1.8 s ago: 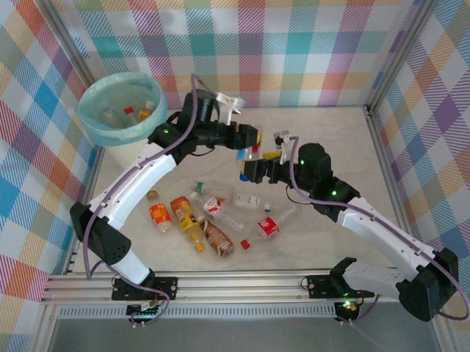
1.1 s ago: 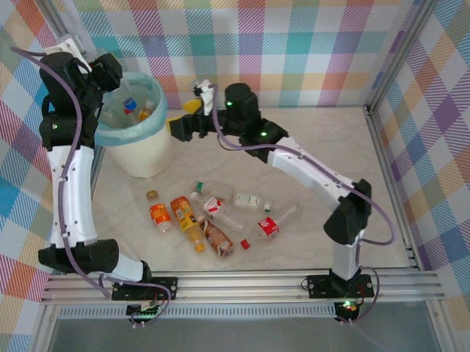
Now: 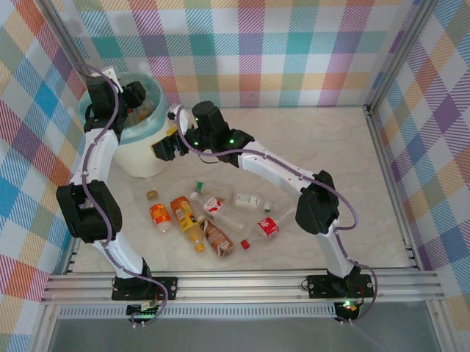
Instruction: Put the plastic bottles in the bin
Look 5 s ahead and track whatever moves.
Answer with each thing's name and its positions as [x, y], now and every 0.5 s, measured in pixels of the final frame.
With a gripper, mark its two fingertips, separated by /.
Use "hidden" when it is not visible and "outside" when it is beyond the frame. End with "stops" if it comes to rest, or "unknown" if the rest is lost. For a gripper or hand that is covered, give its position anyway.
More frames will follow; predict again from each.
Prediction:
cola bottle with red cap: [272, 224] [272, 224] [272, 224] [272, 224] [272, 224] [272, 224] [272, 224] [272, 224] [272, 224] [277, 222] [273, 190]
robot's left gripper: [126, 91]/[137, 86] [121, 90]/[129, 86] [99, 89]/[114, 80] [103, 91]/[119, 82] [109, 87]/[126, 79] [189, 125]/[207, 129] [202, 133]/[220, 140] [199, 132]/[218, 139] [200, 132]/[219, 139] [200, 133]/[219, 140] [209, 125]/[227, 131]
robot's right gripper: [152, 148]/[167, 135] [152, 145]/[167, 131] [152, 145]/[167, 130] [152, 145]/[167, 130] [173, 162]/[189, 144] [245, 192]/[265, 185] [271, 215]/[292, 227] [263, 219]/[282, 235] [257, 221]/[275, 238] [263, 224]/[276, 237] [271, 198]/[286, 205]

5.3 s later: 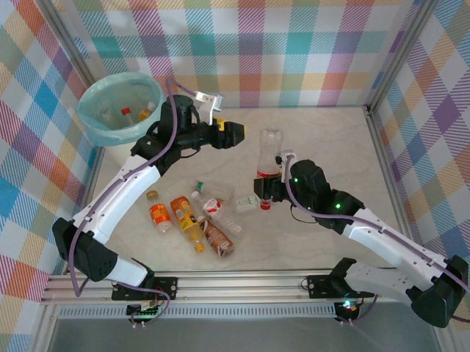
cola bottle with red cap: [269, 166] [253, 155] [248, 155] [242, 158] [239, 157] [238, 156] [176, 101] [125, 90] [123, 110] [126, 117] [125, 120]
robot's left gripper: [231, 125]/[246, 129] [229, 120]/[245, 127] [232, 120]/[244, 131] [245, 141]/[253, 155] [242, 141]/[248, 151] [239, 138]/[246, 145] [181, 85]/[195, 85] [92, 67]/[105, 60] [111, 96]/[124, 91] [110, 99]/[131, 91] [109, 81]/[124, 75]
robot's right gripper: [255, 181]/[271, 177] [240, 174]/[252, 164] [235, 175]/[246, 164] [230, 178]/[240, 167] [229, 180]/[237, 168] [228, 178]/[240, 164] [219, 151]/[236, 136] [204, 140]/[218, 129] [204, 140]/[218, 128] [205, 145]/[219, 134] [205, 145]/[219, 135]

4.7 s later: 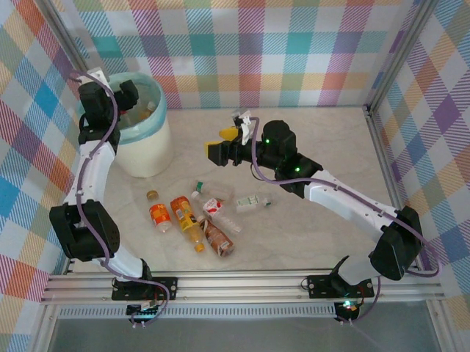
white-capped bottle with red and white label: [217, 213] [217, 213] [217, 213] [217, 213] [217, 213] [217, 213] [217, 213] [217, 213] [216, 205] [215, 186] [212, 169]
robot's left gripper: [105, 92]/[126, 84] [122, 91]/[132, 86] [131, 110]/[141, 105] [111, 90]/[128, 83] [172, 148]/[189, 149] [180, 163]/[197, 165] [178, 161]/[195, 163] [178, 159]/[195, 161] [179, 149]/[197, 151] [174, 131]/[193, 129] [179, 128]/[197, 124]
robot's right gripper: [205, 145]/[219, 134] [205, 145]/[219, 135] [204, 147]/[217, 137] [207, 157]/[222, 146] [228, 200]/[243, 190] [227, 220]/[241, 211] [228, 232]/[243, 222] [231, 233]/[243, 224] [230, 228]/[242, 219] [230, 213]/[241, 203] [225, 197]/[236, 186]

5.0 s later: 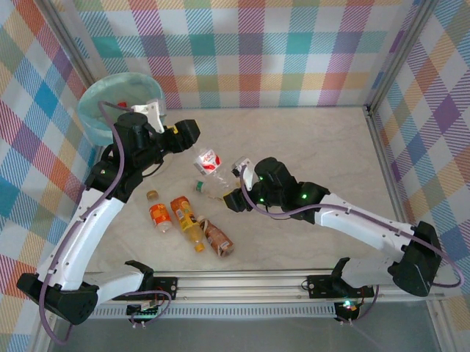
white-capped bottle with red and white label: [212, 169] [211, 160] [200, 137] [144, 112] [117, 110] [119, 118] [125, 119] stops
robot's left gripper: [179, 128]/[197, 124] [189, 127]/[202, 124] [184, 113]/[191, 112] [92, 56]/[102, 52] [80, 93]/[88, 90] [101, 104]/[109, 102] [91, 90]/[110, 84] [102, 97]/[117, 91] [141, 102]/[159, 99] [154, 153]/[172, 150] [130, 167]/[150, 161]
robot's right gripper: [225, 197]/[236, 186] [221, 189]/[232, 177] [214, 187]/[233, 168] [204, 175]/[224, 155] [202, 181]/[221, 162] [202, 185]/[221, 166] [202, 187]/[220, 168] [203, 189]/[221, 171] [220, 201]/[234, 181] [209, 212]/[224, 200] [185, 217]/[200, 207]

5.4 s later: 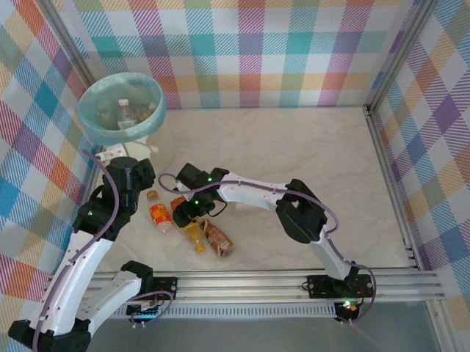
yellow bottle with yellow cap: [187, 222] [186, 214] [184, 207] [183, 199] [193, 190] [202, 182] [210, 176] [210, 180] [209, 182] [209, 181] [174, 132]
robot's left gripper: [121, 170]/[142, 162] [120, 172]/[141, 164] [122, 169]/[144, 161] [135, 155]/[157, 150] [178, 149]/[195, 150] [194, 150]/[207, 156] [203, 153]/[212, 161] [208, 158]/[216, 168] [213, 162]/[220, 172] [210, 160]/[218, 167] [175, 131]/[190, 132]
robot's right gripper: [180, 223]/[195, 213] [178, 226]/[194, 216] [179, 224]/[191, 216] [178, 201]/[188, 194] [199, 189]/[207, 179] [204, 185]/[211, 174] [205, 184]/[212, 173] [205, 189]/[211, 177] [205, 192]/[211, 179] [204, 191]/[211, 177] [207, 182]/[220, 161]

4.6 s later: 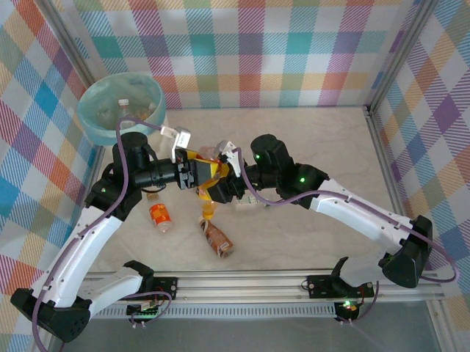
yellow bottle with yellow cap: [209, 180] [165, 120] [137, 89] [133, 101] [131, 112] [130, 118] [133, 119] [132, 120] hidden [131, 120] [131, 120]
robot's left gripper: [208, 158]/[217, 164] [159, 116]/[176, 114] [101, 56]/[121, 50] [98, 73]/[115, 67] [121, 106]/[139, 100] [103, 75]/[126, 68] [125, 103]/[136, 98] [125, 106]/[138, 99] [139, 78]/[157, 73] [198, 134]/[216, 137] [213, 159]/[229, 163]
robot's right gripper: [204, 190]/[211, 175] [210, 179]/[224, 157] [212, 180]/[227, 158] [213, 186]/[226, 164] [211, 189]/[224, 168] [209, 191]/[222, 171] [209, 192]/[221, 172] [209, 193]/[221, 173] [214, 183]/[229, 164] [245, 173]/[264, 168] [251, 191]/[268, 187]

